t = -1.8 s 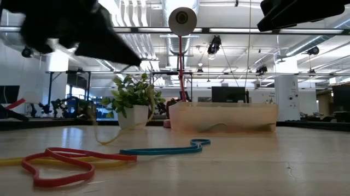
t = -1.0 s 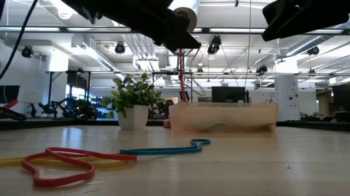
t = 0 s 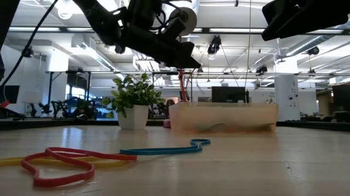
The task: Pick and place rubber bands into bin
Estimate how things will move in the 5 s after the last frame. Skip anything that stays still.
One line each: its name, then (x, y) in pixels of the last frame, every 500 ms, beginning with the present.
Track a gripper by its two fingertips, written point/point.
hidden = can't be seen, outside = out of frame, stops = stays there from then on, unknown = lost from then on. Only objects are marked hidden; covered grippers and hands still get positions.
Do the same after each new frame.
blue rubber band: (168, 149) (168, 149) (168, 149) (168, 149) (168, 149) (168, 149) (168, 149) (168, 149) (169, 149) (172, 149) (230, 149)
robot's left gripper: (199, 67)/(199, 67) (200, 76)/(203, 76) (192, 65)/(195, 65) (156, 56)/(152, 50) (108, 75)/(92, 65) (56, 112)/(34, 106) (9, 110)/outside outside (6, 131)/outside (17, 119)/outside (20, 118)/outside
robot's right gripper: (276, 37)/(264, 39) (276, 38)/(264, 40) (272, 45)/(260, 47) (250, 62)/(237, 64) (227, 79)/(210, 79) (197, 73)/(177, 75) (223, 119)/(205, 117) (204, 132)/(191, 129) (190, 156)/(181, 152) (202, 176)/(197, 174) (280, 168)/(274, 164)

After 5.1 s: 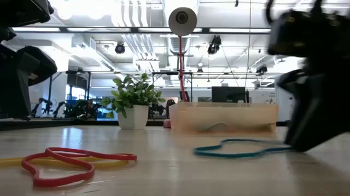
blue rubber band: (244, 149) (268, 149) (268, 149) (268, 149) (267, 149) (260, 149) (254, 146) (249, 140) (243, 133) (234, 105) (224, 72)
robot's left gripper: (22, 117)/outside (39, 100)/(8, 97) (57, 80)/(30, 79) (82, 22)/(61, 16) (99, 13)/(94, 13) (99, 23)/(97, 25) (98, 20)/(95, 20) (98, 19)/(95, 19) (97, 21)/(94, 21) stops
robot's right gripper: (295, 157)/(290, 154) (316, 123)/(309, 121) (331, 145)/(314, 141) (319, 158)/(306, 152) (301, 160)/(294, 152) (295, 166)/(286, 156) (283, 171)/(277, 163) (275, 157)/(275, 157) (255, 117)/(255, 117) (246, 83)/(246, 83) (235, 38)/(235, 38)

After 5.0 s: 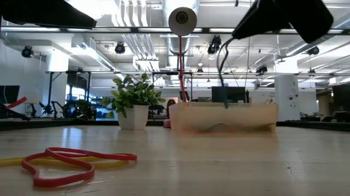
blue rubber band: (224, 72) (230, 72) (239, 85) (236, 101) (235, 111) hidden hidden hidden hidden hidden hidden
robot's left gripper: (96, 23)/(93, 21) (96, 24)/(92, 22) (95, 27)/(92, 24) (95, 27)/(92, 25) (95, 28)/(92, 25) (97, 29)/(93, 27) (87, 36)/(77, 28) (47, 98)/(9, 96) (54, 127)/(13, 134) (65, 116)/(27, 120) (71, 134)/(34, 144)
robot's right gripper: (235, 38)/(235, 38) (233, 42)/(233, 42) (247, 56)/(247, 56) (240, 81)/(240, 81) (236, 92)/(239, 91) (230, 88)/(235, 89) (251, 47)/(243, 56) (279, 19)/(261, 33) outside/(258, 17) outside/(265, 9) outside/(266, 8)

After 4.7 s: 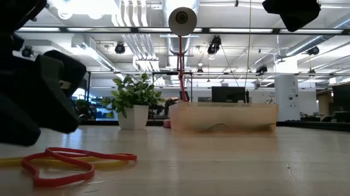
red rubber band: (72, 165) (67, 166) (63, 166) (58, 167) (62, 168) (62, 168) (62, 168) (61, 168) (61, 169) (58, 167) (57, 161)
robot's left gripper: (71, 129)/(34, 136) (73, 148)/(39, 161) (71, 153)/(45, 163) (59, 157)/(58, 158) (77, 91)/(77, 91) (80, 127)/(80, 127) (81, 137)/(74, 139) (81, 142)/(67, 146) (73, 150)/(58, 152) (64, 155)/(52, 156) (61, 155)/(61, 155)

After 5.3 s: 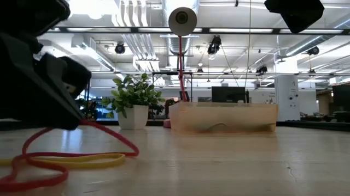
red rubber band: (60, 157) (68, 133) (152, 48) (184, 66) (198, 81) (199, 92) hidden hidden hidden hidden hidden
robot's left gripper: (74, 127)/(74, 127) (107, 61)/(107, 61) (166, 1)/(166, 1) (192, 24)/(192, 24) (205, 48)/(205, 48) (208, 60)/(208, 60) (201, 70)/(201, 70) (198, 75)/(201, 74) (177, 71)/(178, 68) (137, 77)/(132, 70) (102, 114)/(82, 108)
robot's right gripper: outside/(267, 7) outside/(267, 7) outside/(267, 8) outside/(268, 9) outside/(254, 15) (267, 6)/(249, 15) (249, 20)/(236, 21) (237, 37)/(228, 36) (239, 47)/(230, 43) stops

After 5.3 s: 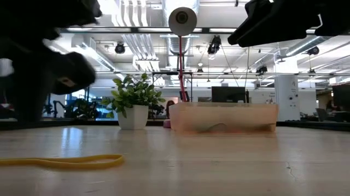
yellow rubber band: (63, 162) (63, 162) (63, 162) (62, 159) (66, 155) (79, 147) (89, 142) (131, 101) (170, 36) (180, 61) (189, 84)
robot's left gripper: (31, 128)/outside outside outside outside outside outside (88, 156)/(88, 156) (140, 58)/(140, 58) (169, 9)/(169, 9) (183, 26)/(183, 26) (195, 59)/(195, 59)
robot's right gripper: (238, 45)/(229, 43) (237, 44)/(229, 43) (237, 43)/(229, 44) (237, 43)/(230, 45) (237, 43)/(230, 45) (237, 42)/(230, 45) (237, 42)/(230, 45) (237, 42)/(231, 45) (238, 42)/(231, 45) (239, 43)/(232, 47) (241, 49)/(234, 51)

